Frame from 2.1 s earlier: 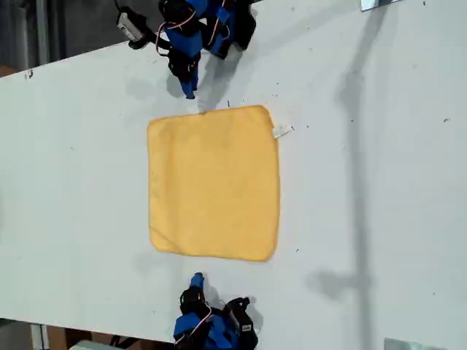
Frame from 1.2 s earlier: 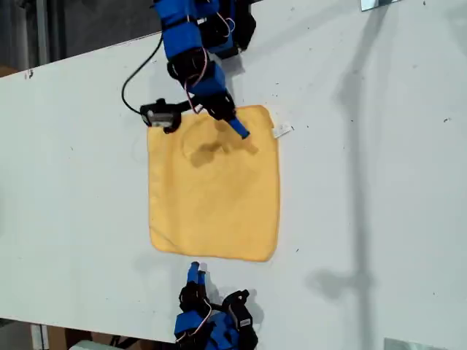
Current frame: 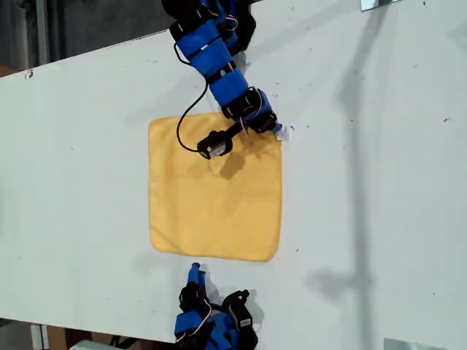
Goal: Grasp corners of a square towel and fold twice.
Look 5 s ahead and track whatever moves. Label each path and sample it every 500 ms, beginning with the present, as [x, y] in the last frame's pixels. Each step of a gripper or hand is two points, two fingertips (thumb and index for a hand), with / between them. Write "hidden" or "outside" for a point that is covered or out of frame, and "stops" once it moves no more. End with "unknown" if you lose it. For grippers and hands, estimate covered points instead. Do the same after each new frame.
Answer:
yellow towel: [215, 184] [215, 184] [215, 184] [214, 184] [208, 184] [193, 184] [171, 184] [153, 184] [159, 184] [165, 184] [169, 184]
left gripper: [280, 129]/[276, 122] [273, 129]/[271, 125] [273, 129]/[271, 125] [273, 129]/[270, 124] [254, 129]/[252, 125] [208, 128]/[207, 123] [156, 128]/[156, 123] [126, 132]/[126, 128] [142, 133]/[141, 129] [159, 129]/[159, 124] [169, 128]/[170, 119]
right gripper: [196, 263]/[202, 272] [215, 261]/[220, 269] [256, 253]/[261, 267] [267, 244]/[271, 254] [254, 241]/[255, 246] [209, 242]/[209, 247] [154, 247]/[154, 251] [120, 247]/[121, 251] [130, 250]/[132, 253] [150, 248]/[152, 252] [166, 246]/[169, 250]

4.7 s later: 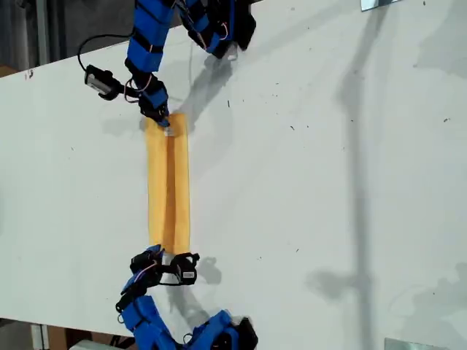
left gripper: [167, 126]/[167, 121] [171, 129]/[173, 117] [173, 136]/[178, 115] [169, 128]/[174, 109] [171, 128]/[176, 110] [173, 128]/[177, 111] [174, 128]/[178, 111] [177, 127]/[180, 112] [181, 127]/[183, 114] [185, 126]/[185, 117] [188, 126]/[187, 119]
right gripper: [160, 246]/[163, 250] [172, 245]/[174, 250] [190, 238]/[194, 252] [190, 240]/[195, 254] [166, 242]/[171, 261] [158, 242]/[163, 262] [177, 239]/[182, 256] [186, 245]/[192, 259] [189, 242]/[195, 257] [192, 240]/[198, 255] [195, 238]/[202, 253]

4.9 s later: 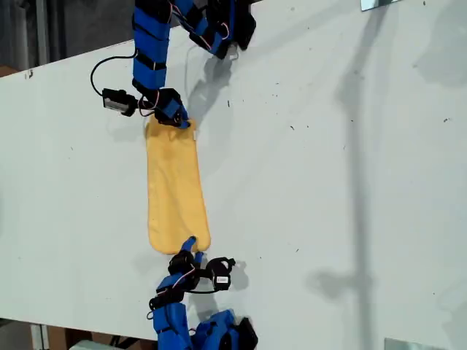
yellow towel: [176, 187] [176, 187] [177, 187] [177, 187] [177, 187] [177, 187] [177, 189] [173, 186] [163, 189] [152, 192] [156, 192]
left gripper: [188, 126]/[187, 119] [189, 126]/[187, 119] [189, 126]/[188, 120] [190, 127]/[188, 121] [190, 127]/[188, 121] [190, 127]/[189, 122] [190, 129]/[188, 123] [171, 124]/[170, 119] [150, 127]/[149, 123] [130, 134]/[129, 129] [140, 134]/[139, 130]
right gripper: [194, 238]/[201, 253] [198, 238]/[205, 253] [202, 239]/[208, 252] [203, 247]/[207, 252] [201, 241]/[207, 254] [200, 242]/[206, 254] [201, 248]/[204, 253] [184, 241]/[185, 246] [155, 246]/[157, 251] [125, 256]/[128, 260] [134, 255]/[137, 259]

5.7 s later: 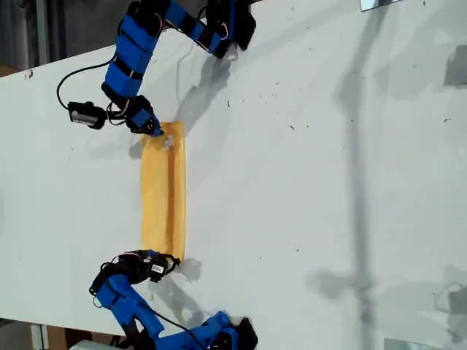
left gripper: [161, 135]/[160, 130] [168, 131]/[166, 127] [173, 133]/[171, 128] [174, 132]/[172, 126] [175, 131]/[173, 120] [176, 131]/[174, 114] [172, 126]/[169, 109] [164, 121]/[161, 106] stops
right gripper: [155, 252]/[158, 256] [161, 251]/[164, 255] [166, 250]/[169, 254] [169, 250]/[172, 255] [172, 248]/[173, 256] [174, 247]/[173, 257] [175, 246]/[174, 258] [175, 246]/[174, 258] [173, 236]/[172, 255] [174, 248]/[172, 262] [170, 246]/[170, 261]

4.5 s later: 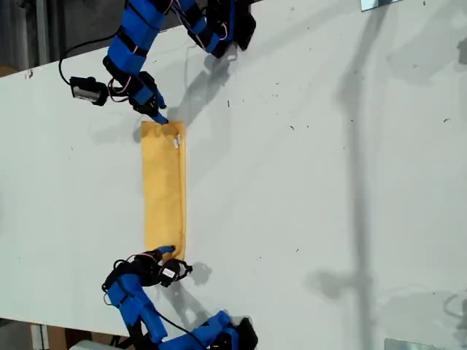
yellow towel: [164, 191] [164, 191] [164, 191] [164, 192] [164, 192] [164, 192] [164, 192] [164, 191] [163, 176] [162, 149] [155, 135]
left gripper: [167, 122]/[164, 107] [167, 122]/[165, 107] [168, 122]/[165, 107] [169, 129]/[166, 111] [172, 141]/[169, 117] [171, 144]/[167, 118] [158, 143]/[156, 117] [163, 144]/[161, 120] [162, 126]/[159, 111] [166, 97]/[162, 84] [145, 89]/[143, 80]
right gripper: [174, 249]/[172, 262] [170, 246]/[170, 261] [166, 243]/[168, 260] [159, 251]/[164, 267] [157, 267]/[164, 282] [167, 273]/[175, 288] [179, 271]/[187, 284] [183, 271]/[191, 285] [182, 280]/[193, 291] [176, 282]/[189, 292] [174, 281]/[187, 292]

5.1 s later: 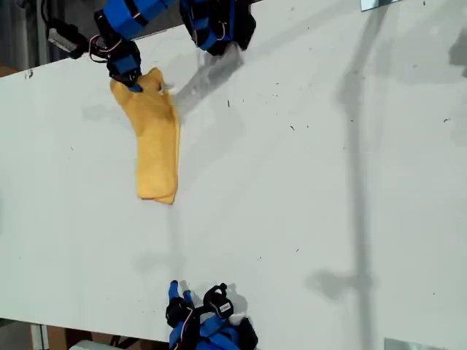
yellow towel: [153, 135] [153, 158] [155, 168] [156, 170] [158, 173] [164, 176] [187, 184] [227, 189] stops
left gripper: [140, 90]/[139, 82] [143, 151]/[140, 143] [148, 180]/[144, 172] [149, 190]/[146, 178] [147, 195]/[146, 176] [163, 185]/[159, 164] [193, 190]/[185, 169] [235, 194]/[224, 174] [212, 188]/[203, 169] [199, 150]/[195, 136] [188, 108]/[189, 99]
hand on the right: outside [464, 109]/[455, 93] [459, 122]/[443, 107] [449, 121]/[425, 106] [433, 104]/[407, 86] outside outside outside outside outside outside

